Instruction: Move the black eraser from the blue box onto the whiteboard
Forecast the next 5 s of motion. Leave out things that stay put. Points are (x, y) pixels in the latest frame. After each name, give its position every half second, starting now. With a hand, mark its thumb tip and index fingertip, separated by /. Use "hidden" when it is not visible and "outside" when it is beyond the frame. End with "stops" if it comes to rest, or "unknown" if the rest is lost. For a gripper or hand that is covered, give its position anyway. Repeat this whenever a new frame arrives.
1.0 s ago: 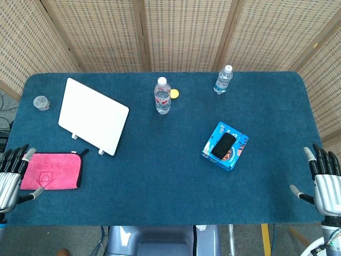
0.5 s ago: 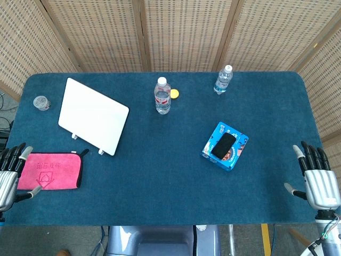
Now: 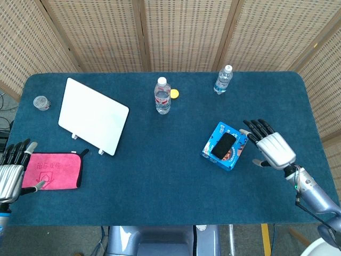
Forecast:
black eraser: (224, 146) (224, 146) (224, 147) (205, 153) (168, 172) (147, 179) (147, 179) (147, 179) (147, 179) (147, 179) (151, 177)
left robot hand: (45, 181)/(36, 143) (47, 178)/(38, 140) (45, 176)/(36, 138) (45, 175)/(36, 138) (44, 176)/(34, 138) (43, 176)/(34, 138) (46, 176)/(38, 138) (69, 171)/(77, 136) (120, 183)/(142, 169) (161, 182)/(169, 175) (162, 184)/(165, 178)
right robot hand: (253, 161)/(240, 130) (237, 159)/(219, 137) (229, 158)/(214, 140) (209, 163)/(191, 147) (167, 180)/(152, 169) (143, 188)/(131, 180) (153, 166)/(135, 153) (276, 143)/(271, 106) (300, 164)/(320, 128) (304, 165)/(327, 129) (307, 165)/(331, 129)

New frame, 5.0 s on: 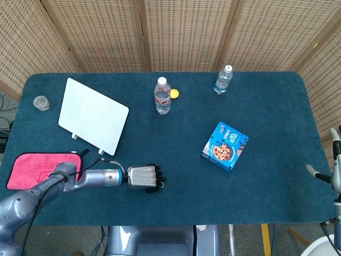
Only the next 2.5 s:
black eraser: (151, 178) (150, 161) (107, 129) (94, 117) stops
left robot hand: (163, 185)/(165, 180) (161, 167)/(160, 161) (110, 136)/(116, 124) (96, 126)/(102, 110) (99, 129)/(108, 100) (78, 136)/(75, 102)
right robot hand: (307, 165)/(331, 129) (304, 167)/(326, 130) (298, 169)/(317, 131) (294, 171)/(312, 133) (294, 171)/(312, 133) (291, 173)/(307, 135)

